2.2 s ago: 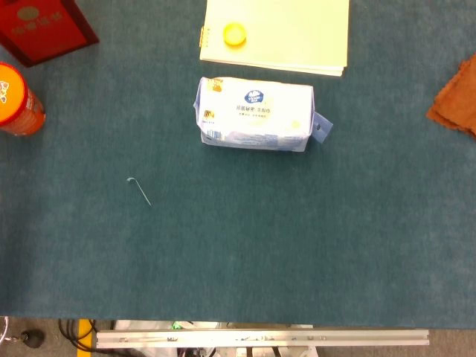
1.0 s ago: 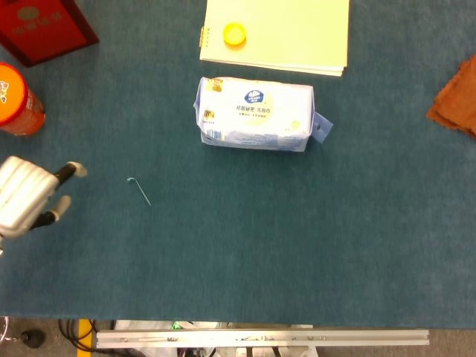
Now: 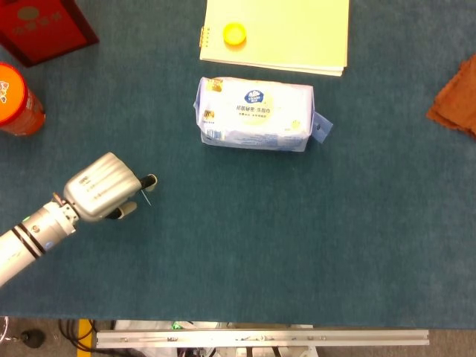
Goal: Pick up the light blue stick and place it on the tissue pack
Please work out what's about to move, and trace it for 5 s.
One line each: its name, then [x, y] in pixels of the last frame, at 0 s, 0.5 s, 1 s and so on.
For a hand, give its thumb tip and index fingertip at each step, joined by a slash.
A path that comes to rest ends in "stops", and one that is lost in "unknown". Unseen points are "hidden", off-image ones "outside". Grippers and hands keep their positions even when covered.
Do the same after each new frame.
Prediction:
light blue paper strip: [141, 190] [141, 190] [141, 190] [142, 190] [141, 189] [139, 189] [139, 190] [148, 181] [173, 165] [213, 146] [240, 133]
left robot hand: [135, 205]/[150, 189] [139, 202]/[153, 190] [140, 201]/[150, 191] [143, 198]/[148, 192] [146, 195]/[148, 191] [143, 194]/[145, 190] [145, 194]/[147, 190] [152, 186]/[154, 181] [177, 169]/[179, 164] [217, 150]/[219, 145] [245, 137]/[246, 132]

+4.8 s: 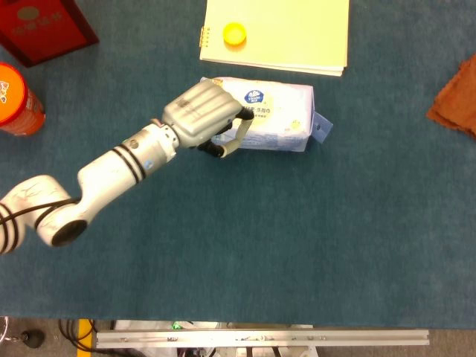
light blue paper strip: [234, 138] [249, 127] [254, 117] [251, 117] [254, 116] [254, 116] [254, 116] [254, 116] [254, 116] [254, 116] [244, 115]
left robot hand: [238, 141]/[239, 137] [254, 130]/[256, 125] [255, 120]/[266, 109] [248, 107]/[263, 86] [196, 109]/[214, 80] [106, 129]/[117, 93] [47, 148]/[53, 107] [45, 153]/[50, 111] stops
right robot hand: outside outside outside outside outside [451, 140]/[426, 96] [388, 141]/[346, 103] [332, 128]/[295, 99] [283, 127]/[251, 108] [272, 129]/[243, 110] [257, 135]/[227, 117]

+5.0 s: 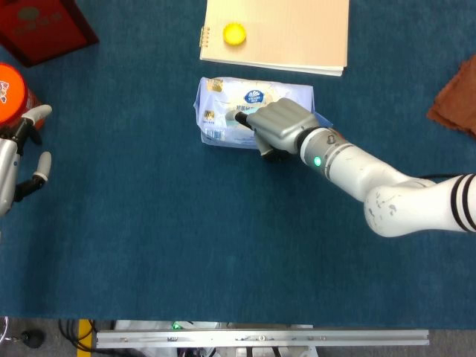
left robot hand: [47, 154]/[51, 109] [44, 154]/[47, 108] [41, 154]/[44, 108] [39, 155]/[42, 109] [39, 156]/[40, 109] [35, 156]/[36, 109] stops
right robot hand: [257, 135]/[227, 117] [254, 138]/[224, 120] [249, 141]/[219, 123] [246, 142]/[217, 124] [251, 139]/[220, 120] [250, 140]/[220, 121] [252, 143]/[223, 124] [252, 142]/[222, 123] [258, 140]/[229, 120] stops

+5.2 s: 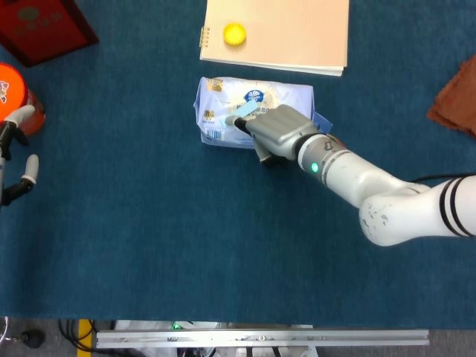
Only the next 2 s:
left robot hand: [33, 156]/[33, 109] [34, 156]/[34, 109] [31, 156]/[32, 108] [21, 159]/[20, 110] [10, 164]/[8, 115]
right robot hand: [257, 141]/[226, 121] [254, 146]/[224, 127] [258, 145]/[228, 126] [344, 133]/[313, 98] [445, 123]/[417, 70]

